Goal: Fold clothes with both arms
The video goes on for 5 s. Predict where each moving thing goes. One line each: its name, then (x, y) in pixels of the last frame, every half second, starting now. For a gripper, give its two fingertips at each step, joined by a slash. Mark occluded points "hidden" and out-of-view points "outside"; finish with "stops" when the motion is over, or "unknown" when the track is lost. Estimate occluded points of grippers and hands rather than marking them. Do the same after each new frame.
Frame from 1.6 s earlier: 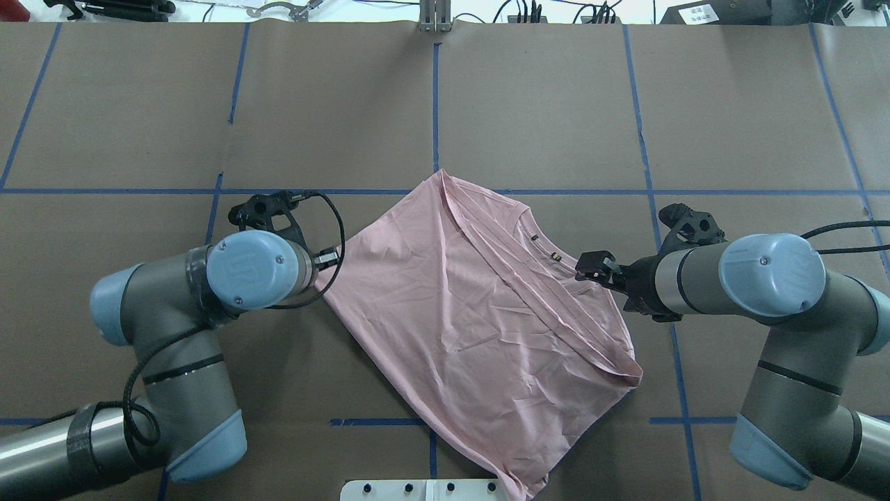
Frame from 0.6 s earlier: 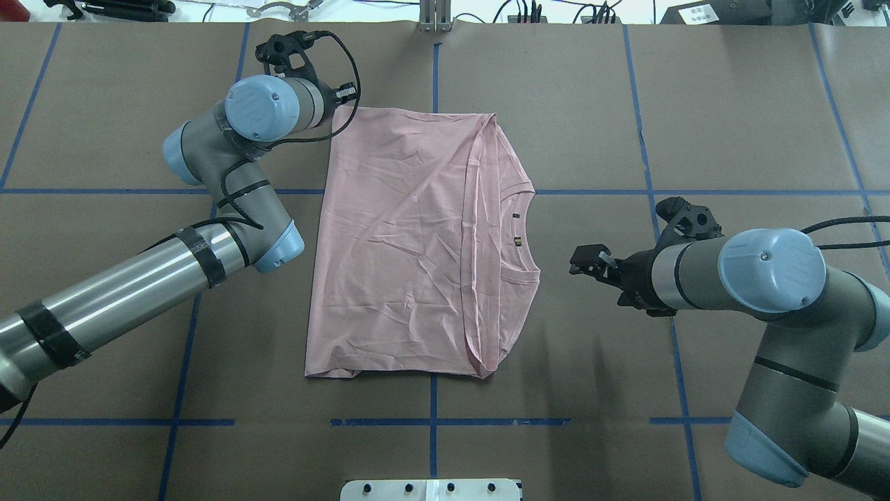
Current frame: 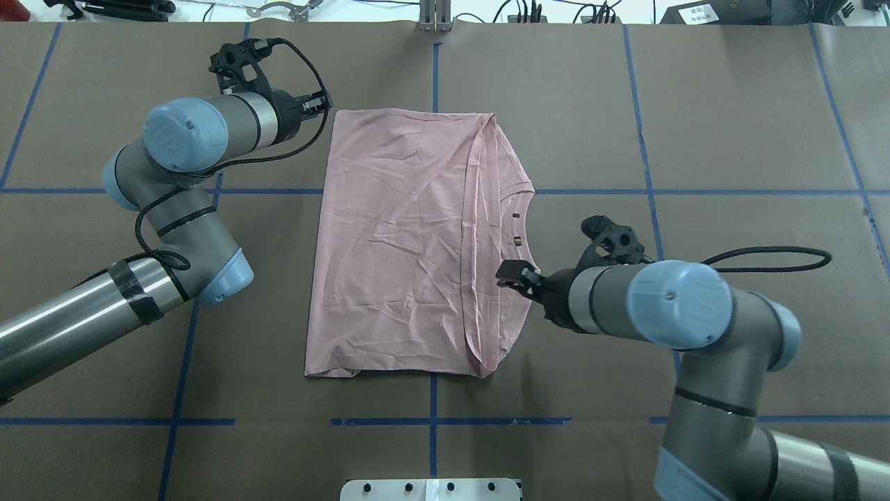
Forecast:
robot's left gripper: (316, 108)/(332, 102) (316, 115)/(332, 109) (319, 118)/(335, 112) (320, 121)/(336, 114) (322, 123)/(338, 116) (320, 131)/(336, 123) (319, 133)/(336, 124) (341, 190)/(359, 178) (309, 282)/(332, 268) (309, 344)/(338, 327) (308, 370)/(338, 354)
robot's right gripper: (504, 280)/(548, 309) (451, 309)/(491, 338) (465, 314)/(500, 339) (477, 323)/(511, 348) (475, 335)/(509, 359) (489, 337)/(495, 342) (495, 338)/(495, 338) (504, 340)/(504, 340) stops

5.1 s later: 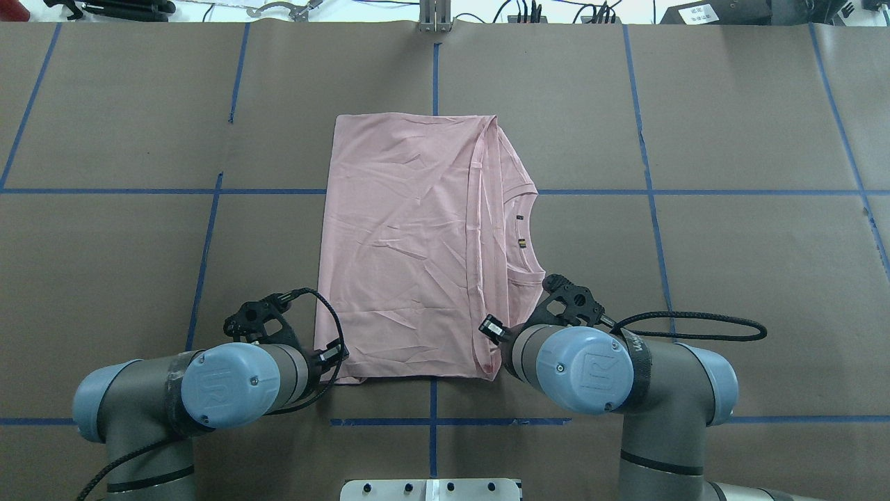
pink shirt: (423, 248) (423, 248) (425, 249) (433, 264) (440, 259) (444, 235) (443, 222) (442, 210) (448, 203) stops
robot's left gripper: (308, 373)/(337, 357) (312, 381)/(336, 368) (323, 377)/(332, 372) (341, 374)/(343, 373) (358, 363)/(359, 361) (354, 232)/(355, 231) (353, 164)/(354, 163) (345, 146)/(348, 144) (327, 123)/(349, 114) (344, 115)/(370, 102) (354, 144)/(355, 143)
robot's right gripper: (504, 343)/(504, 343) (503, 343)/(503, 343) (504, 343)/(504, 343) (510, 353)/(510, 353) (527, 355)/(527, 355) (507, 235)/(507, 235) (507, 180)/(507, 180) (506, 148)/(506, 148) (513, 95)/(538, 112) (492, 94)/(532, 122) (461, 139)/(500, 167)

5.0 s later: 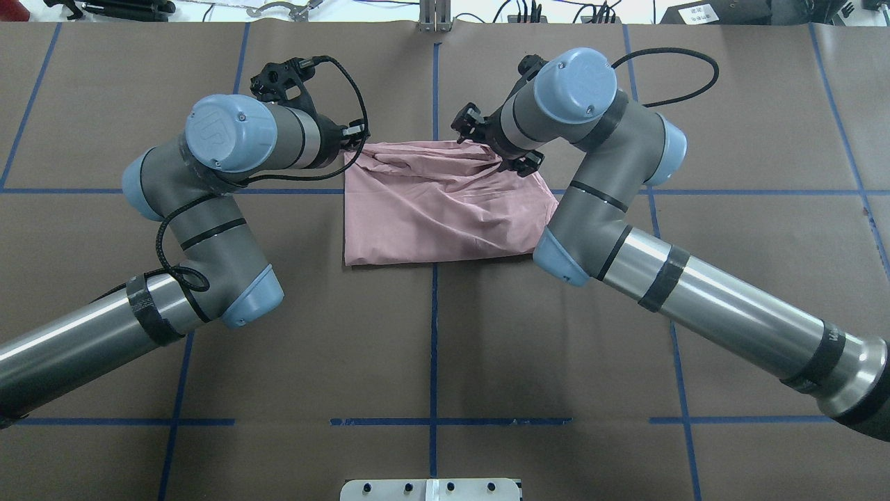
robot's left gripper: (354, 142)/(355, 142) (325, 160)/(326, 159) (318, 159)/(318, 159) (274, 145)/(275, 145) (138, 139)/(139, 139) outside outside outside outside outside outside
robot's right gripper: (462, 138)/(501, 166) (444, 177)/(458, 187) (438, 169)/(438, 169) (523, 152)/(523, 152) (700, 132)/(703, 133) (877, 143)/outside outside outside outside stops

